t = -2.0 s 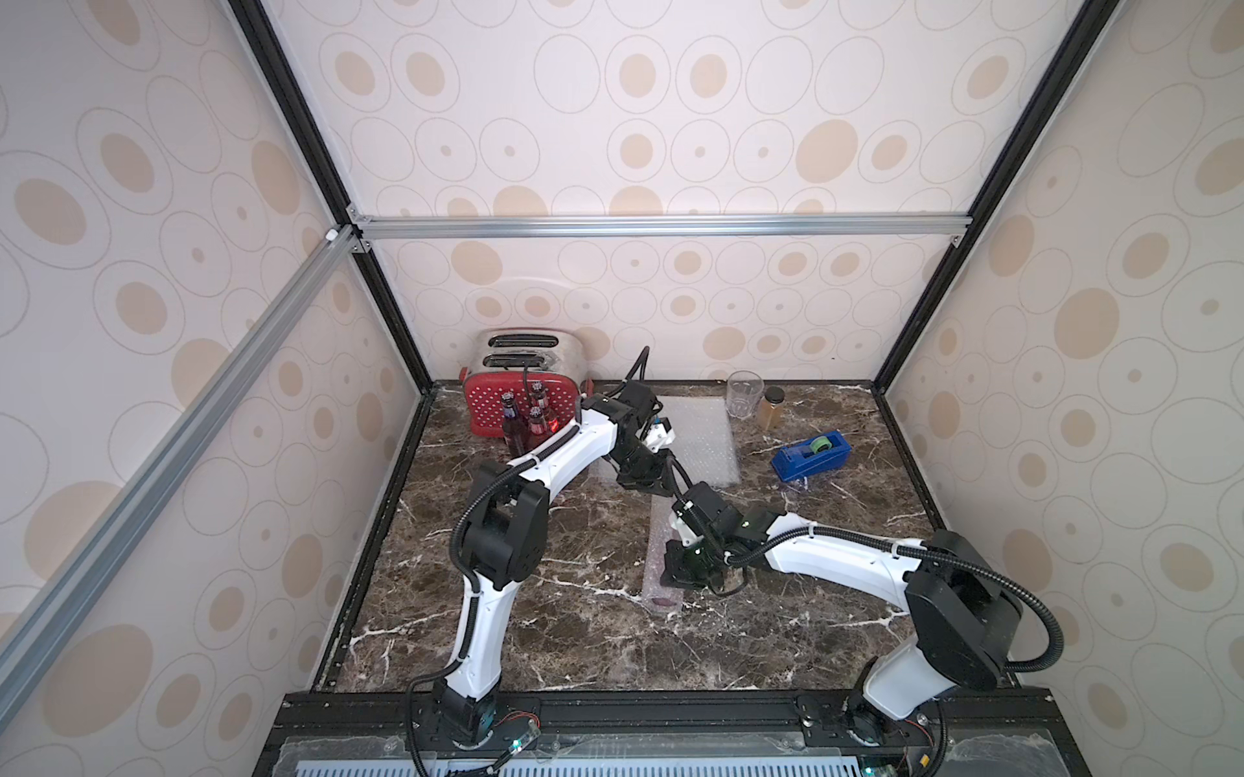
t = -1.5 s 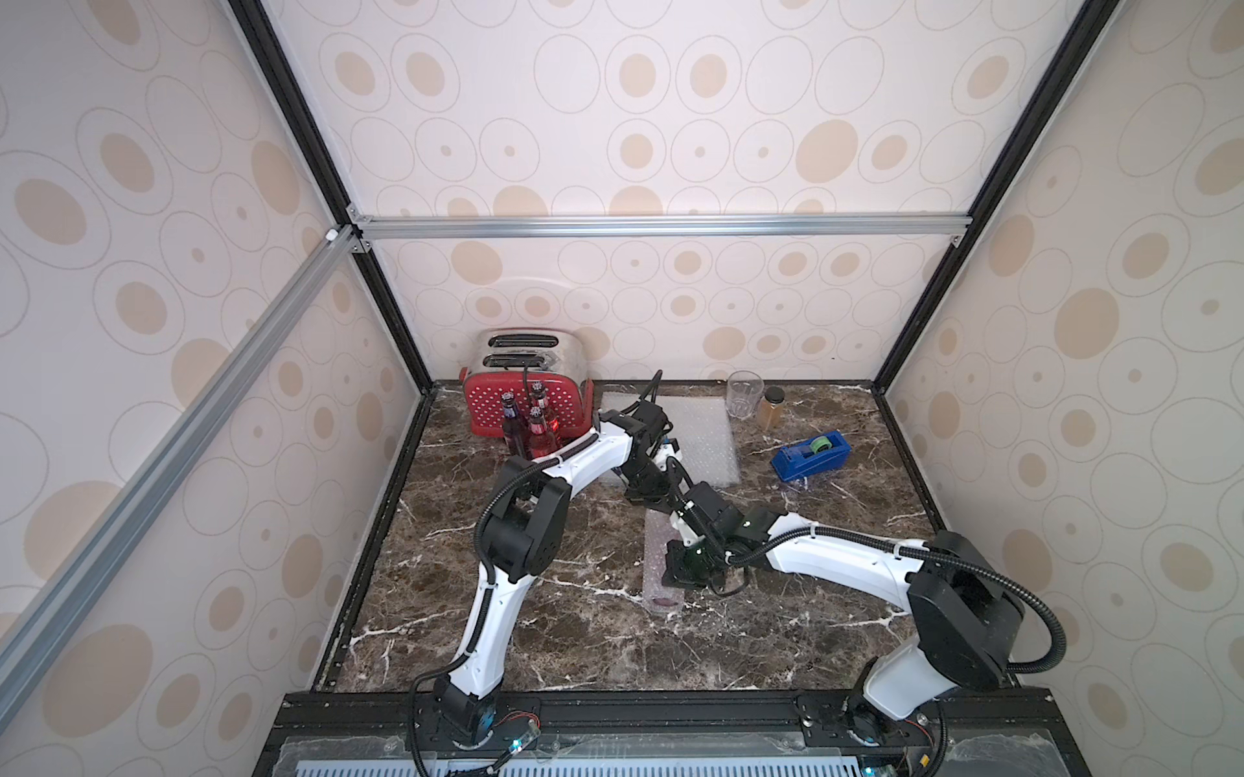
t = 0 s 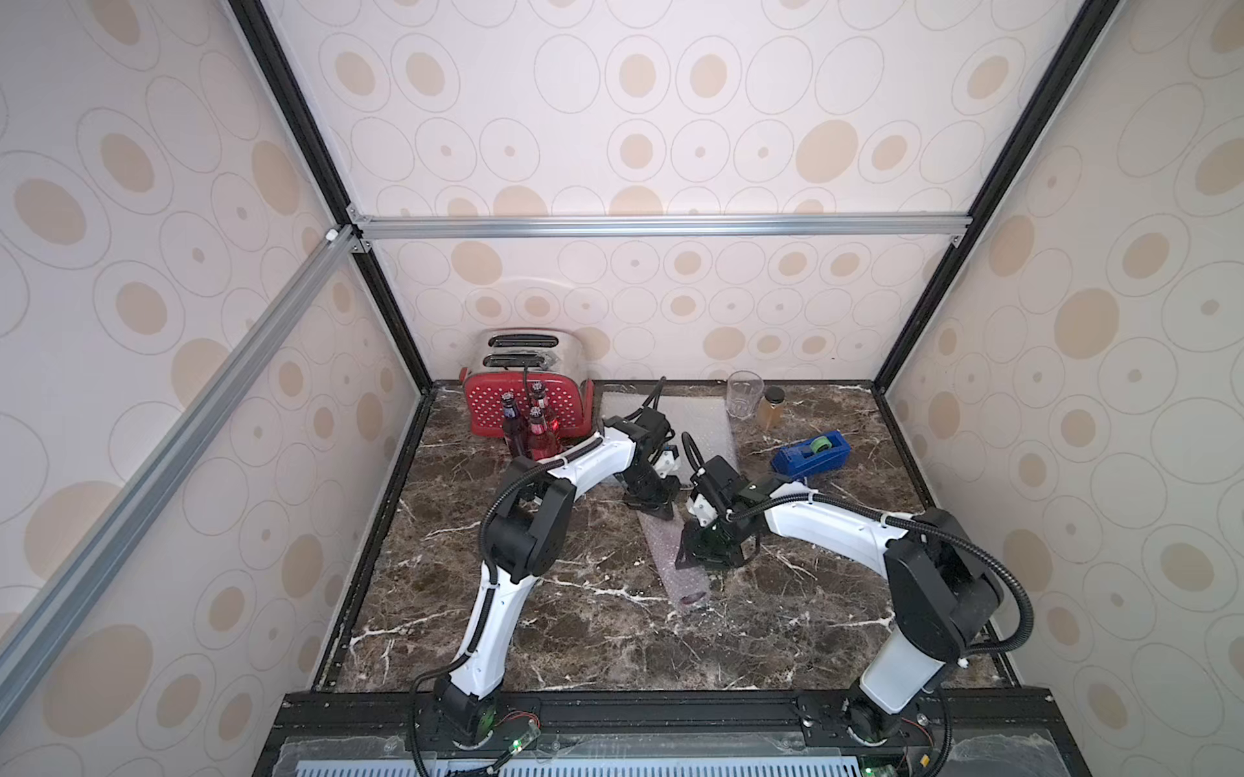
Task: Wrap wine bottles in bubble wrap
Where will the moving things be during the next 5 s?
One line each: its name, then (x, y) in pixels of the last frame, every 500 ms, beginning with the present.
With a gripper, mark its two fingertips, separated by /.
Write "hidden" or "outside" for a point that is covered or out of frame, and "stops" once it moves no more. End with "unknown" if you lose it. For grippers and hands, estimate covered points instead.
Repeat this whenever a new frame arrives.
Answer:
bubble-wrapped red bottle: (673, 550) (661, 550) (653, 549) (648, 548) stops
robot's left gripper: (669, 516)/(670, 516) (652, 503)/(681, 504) (612, 524)/(646, 522) (630, 541)/(655, 539) (632, 541)/(656, 539) (616, 535)/(647, 532) (615, 549)/(635, 547) (620, 538)/(620, 538) stops
robot's right gripper: (678, 564)/(696, 566) (668, 566)/(679, 569) (653, 569)/(663, 572) (648, 569)/(661, 573) (664, 582)/(673, 584) (656, 586)/(664, 588) (652, 586)/(660, 588) (648, 580)/(656, 582) (642, 570)/(651, 572) (638, 561)/(655, 564) (644, 565)/(670, 567)

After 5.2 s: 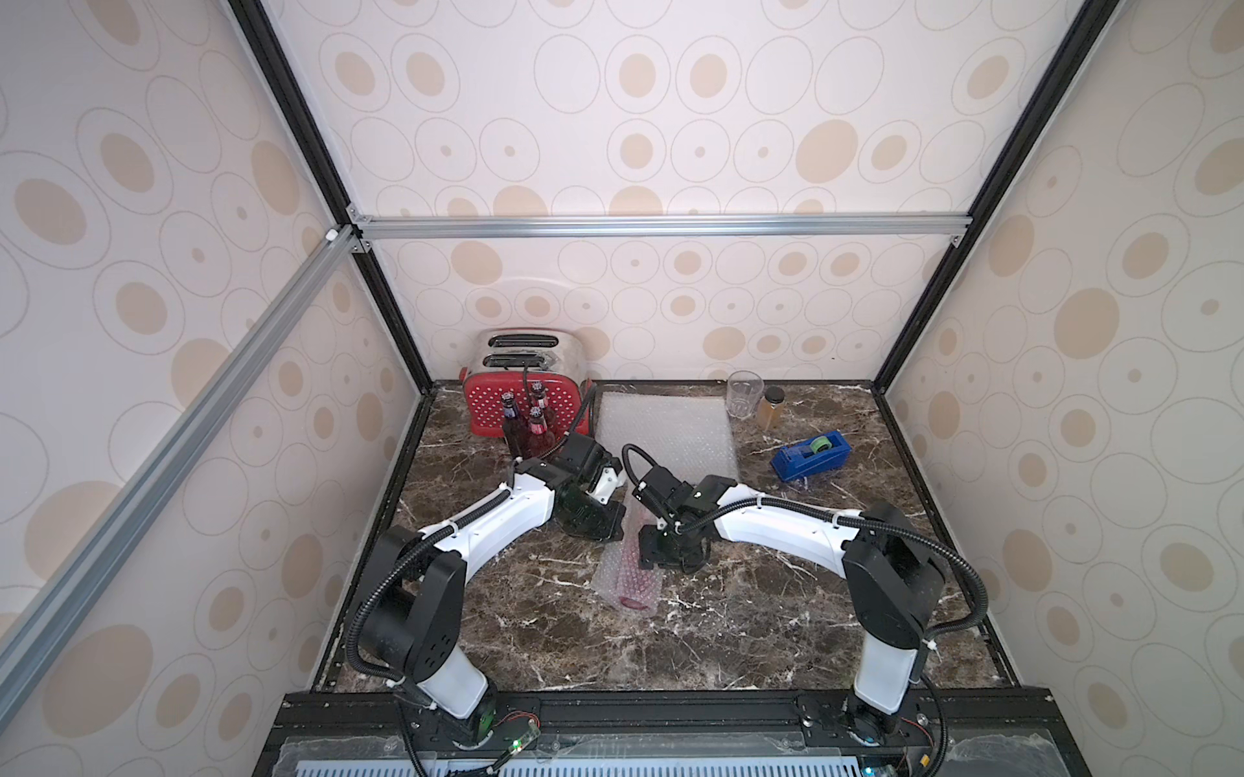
robot's left gripper: (623, 536)/(623, 536) (624, 536)/(624, 536) (635, 535)/(635, 535) (654, 543)/(655, 543) (661, 543)/(668, 542) (662, 543)/(673, 541) (663, 543)/(675, 541) (657, 541)/(672, 540) (629, 529)/(653, 525) stops
robot's right gripper: (641, 565)/(668, 566) (633, 565)/(659, 566) (632, 567)/(657, 568) (636, 570)/(660, 570) (648, 571)/(673, 570) (658, 555)/(679, 560) (668, 577)/(674, 578) (660, 580)/(662, 581) (643, 573)/(646, 574) stops

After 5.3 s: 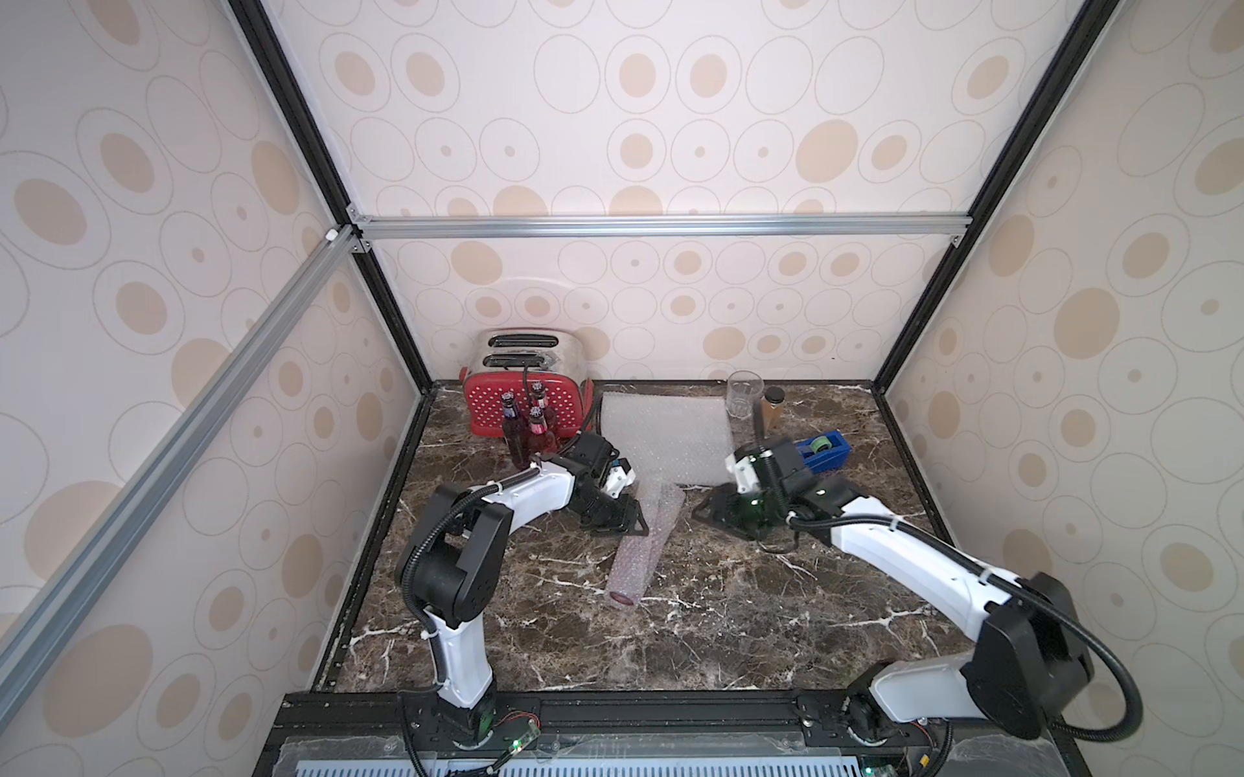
robot's right gripper: (691, 517)/(708, 525) (798, 464)/(811, 480) (800, 461)/(805, 471) (799, 444)/(803, 453) (797, 443)/(800, 452) (792, 447)/(794, 455) (795, 450)/(795, 453) (795, 449)/(796, 449) (797, 443)/(797, 443) (803, 435)/(803, 435) (805, 428)/(805, 428)

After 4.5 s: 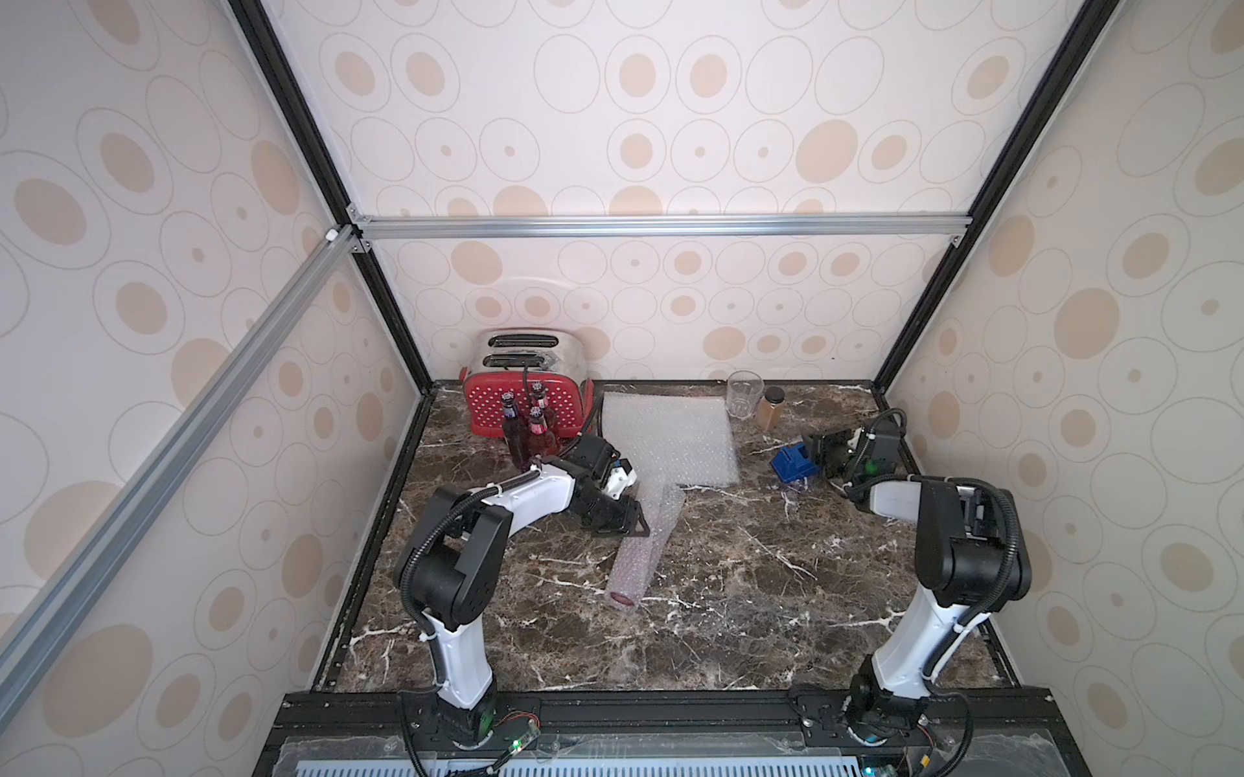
robot's right gripper: (803, 435)/(803, 435) (805, 428)/(805, 428) (805, 420)/(805, 420) (811, 399)/(810, 399) (790, 426)/(790, 426) (765, 465)/(765, 465) (768, 477)/(768, 477) (765, 491)/(765, 491) (736, 470)/(736, 470) (672, 557)/(672, 557) (653, 564)/(653, 564)

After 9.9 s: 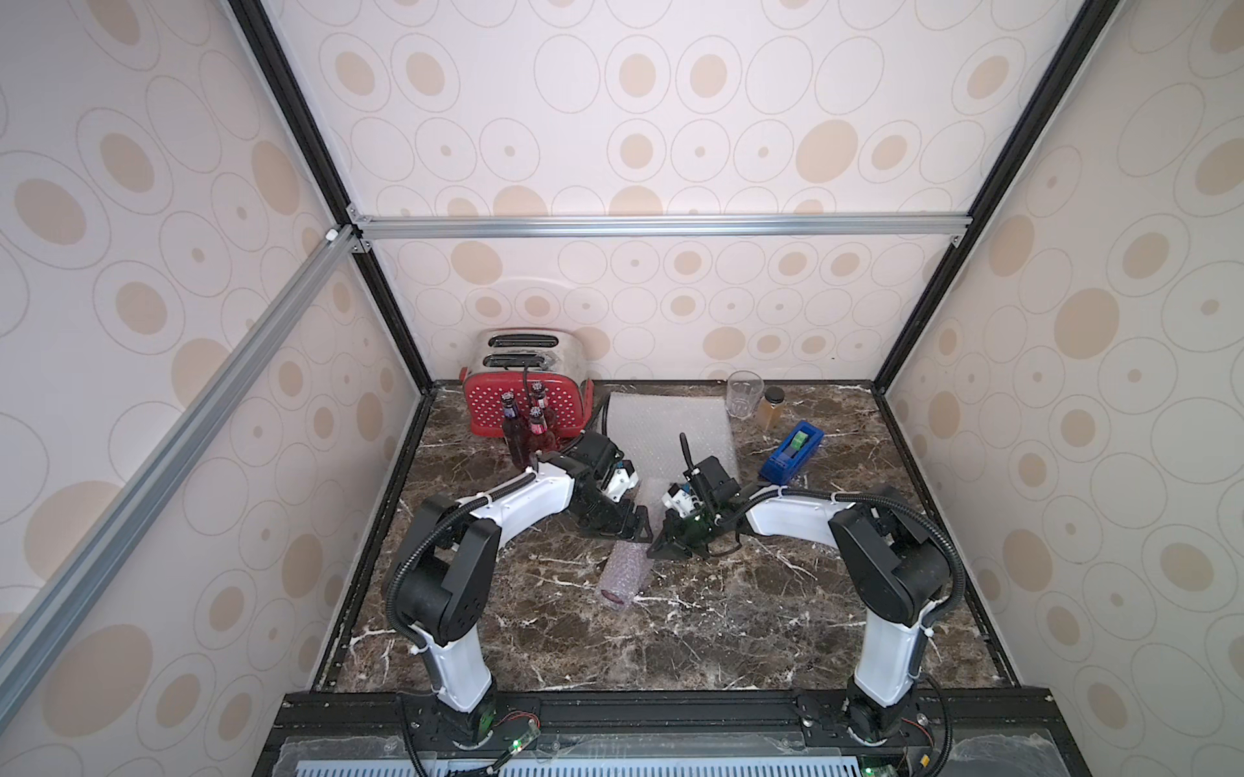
bubble-wrapped red bottle: (636, 540) (636, 540) (637, 541) (640, 542) (640, 544) (620, 542) (526, 532) (445, 538) (431, 537) stops
robot's left gripper: (619, 538)/(652, 538) (618, 541)/(650, 547) (623, 544)/(638, 548) (613, 538)/(653, 548) (617, 551)/(643, 564) (602, 550)/(623, 564) (514, 539)/(537, 552) (420, 564)/(449, 567) (417, 549)/(444, 549) (407, 542)/(456, 544) (429, 480)/(482, 485)
robot's right gripper: (649, 555)/(649, 555) (649, 555)/(649, 555) (650, 564)/(650, 564) (688, 551)/(688, 551) (718, 536)/(735, 540) (724, 525)/(743, 529) (718, 486)/(748, 491) (712, 466)/(751, 472) (705, 465)/(742, 470) (701, 465)/(738, 469) (710, 456)/(740, 459)

